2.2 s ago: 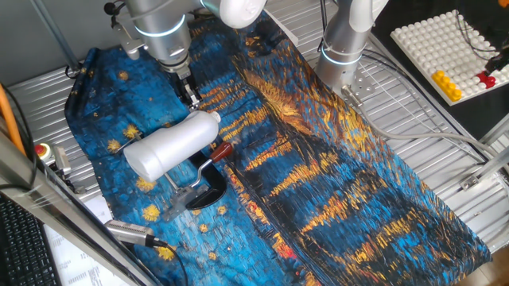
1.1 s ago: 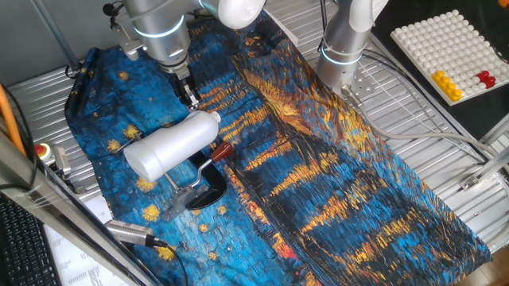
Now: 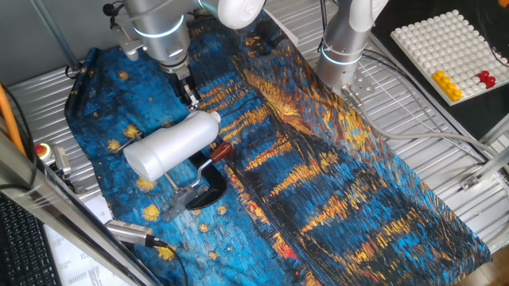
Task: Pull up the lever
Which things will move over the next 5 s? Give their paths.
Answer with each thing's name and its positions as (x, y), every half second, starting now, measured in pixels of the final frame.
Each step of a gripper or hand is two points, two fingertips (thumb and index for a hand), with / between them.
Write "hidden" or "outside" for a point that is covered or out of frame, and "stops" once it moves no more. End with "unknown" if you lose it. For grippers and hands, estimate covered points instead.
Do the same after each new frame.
teal toy brick: hidden hidden hidden hidden (507, 77) (505, 70) (496, 67) (476, 68) (463, 72) stops
gripper: (192, 109)/(192, 109) (192, 109)/(192, 109) (192, 109)/(192, 109) (196, 119)/(196, 119) (205, 138)/(205, 138) (209, 149)/(209, 149) stops

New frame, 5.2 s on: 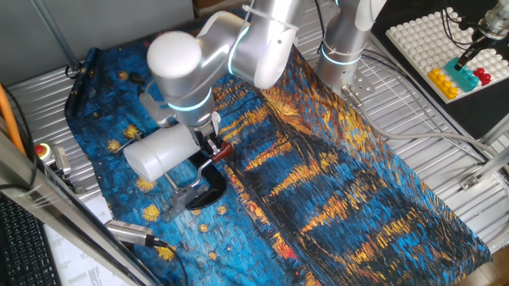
gripper: (212, 152)/(211, 152) (228, 147)/(224, 144) (231, 153)/(220, 140) (228, 157)/(217, 143) (229, 157)/(218, 144) (230, 159)/(218, 146) stops

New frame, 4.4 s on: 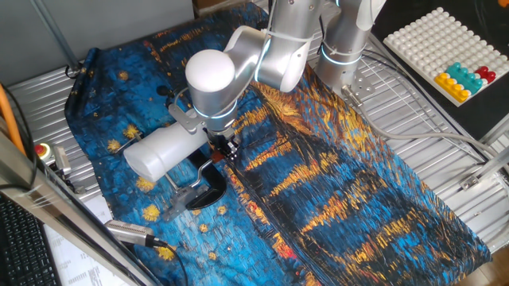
lever with red-brown handle: (213, 159) (213, 159) (213, 159) (210, 160) (208, 161) (205, 162) (202, 163) (200, 164) (198, 164) stops
white plastic bottle: (171, 145) (171, 145) (171, 145) (169, 146) (168, 147) (166, 148) (164, 150) stops
black clamp with metal bracket: (189, 180) (189, 180) (189, 180) (187, 181) (185, 182) (183, 184) (181, 186) (178, 188) stops
blue toy brick: hidden hidden hidden hidden hidden hidden hidden (476, 60) (477, 65) (478, 70) (478, 72)
human hand: outside outside outside outside outside outside outside (204, 231)/(201, 207) (207, 243)/(200, 207) (210, 252)/(200, 207) (210, 254)/(200, 207)
gripper: (228, 156)/(220, 148) (228, 156)/(220, 148) (228, 156)/(219, 148) (227, 155)/(219, 147) (225, 154)/(216, 146) (221, 155)/(213, 147) (218, 155)/(210, 147) (217, 155)/(209, 147) (215, 156)/(206, 147) stops

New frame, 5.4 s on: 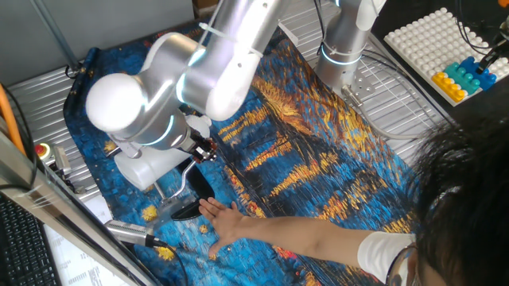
gripper: (211, 153)/(202, 145) (208, 152)/(199, 143) (203, 151)/(194, 142) (198, 150)/(190, 141) (196, 151)/(188, 142) (195, 151)/(186, 142) (194, 152)/(186, 142) (200, 153)/(182, 134) (209, 142)/(189, 124) (216, 124)/(200, 111) (218, 120)/(203, 109)

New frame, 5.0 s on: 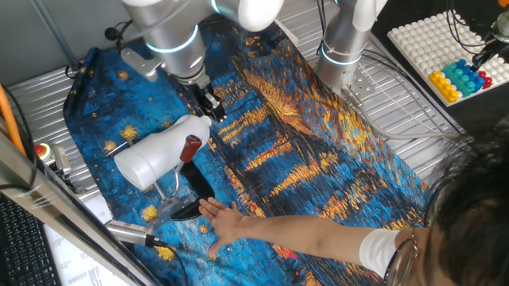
gripper: (218, 121)/(203, 109) (213, 127)/(203, 119) (210, 133)/(201, 125) (211, 135)/(202, 127) (208, 137)/(202, 132) (206, 137)/(202, 133) (204, 140)/(200, 136) (204, 141)/(199, 136) (203, 142)/(198, 138) (199, 143)/(195, 139) (193, 145)/(188, 141)

